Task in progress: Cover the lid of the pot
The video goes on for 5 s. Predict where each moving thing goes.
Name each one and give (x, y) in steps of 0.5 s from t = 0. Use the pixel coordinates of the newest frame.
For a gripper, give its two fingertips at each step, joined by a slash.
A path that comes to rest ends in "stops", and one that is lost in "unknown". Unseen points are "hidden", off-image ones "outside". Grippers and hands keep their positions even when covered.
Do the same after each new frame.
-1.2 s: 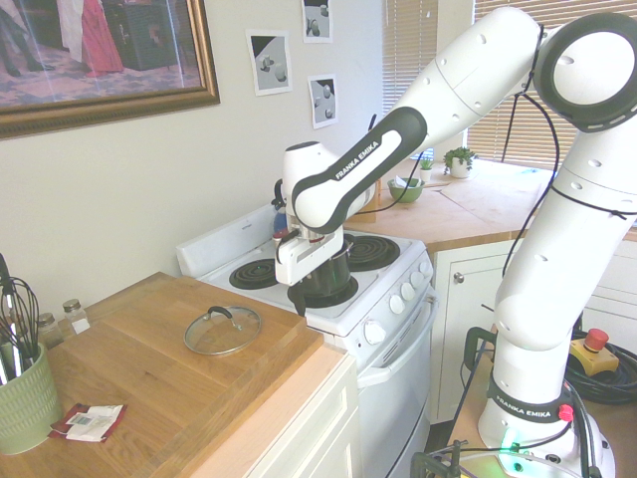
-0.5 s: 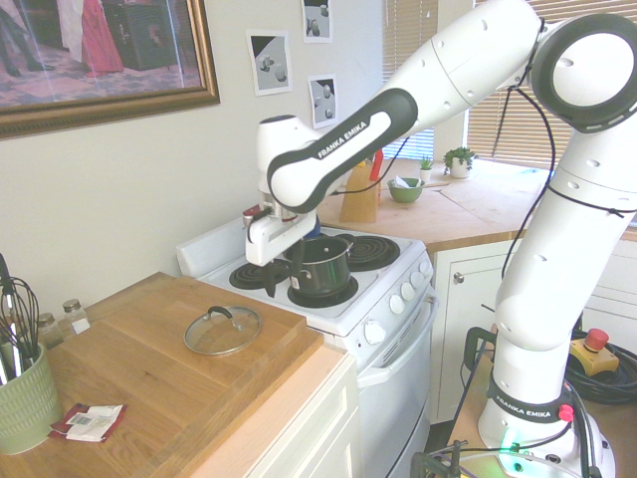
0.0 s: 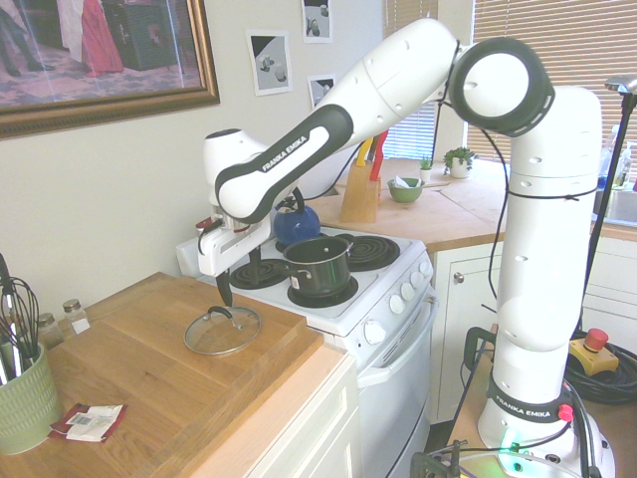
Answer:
glass pot lid: (223, 330) (223, 330) (223, 330) (223, 330) (224, 329) (223, 323) (214, 275) (246, 239) (309, 224) (316, 233) (316, 244)
robot gripper: (229, 306)/(256, 283) (219, 317)/(244, 294) (208, 329)/(232, 305) (211, 328)/(228, 311) (215, 324)/(224, 314) (216, 317)/(222, 310) (206, 267)/(214, 261) (238, 230)/(247, 224) (301, 214)/(310, 210) (308, 223)/(317, 219) (308, 234)/(317, 230)

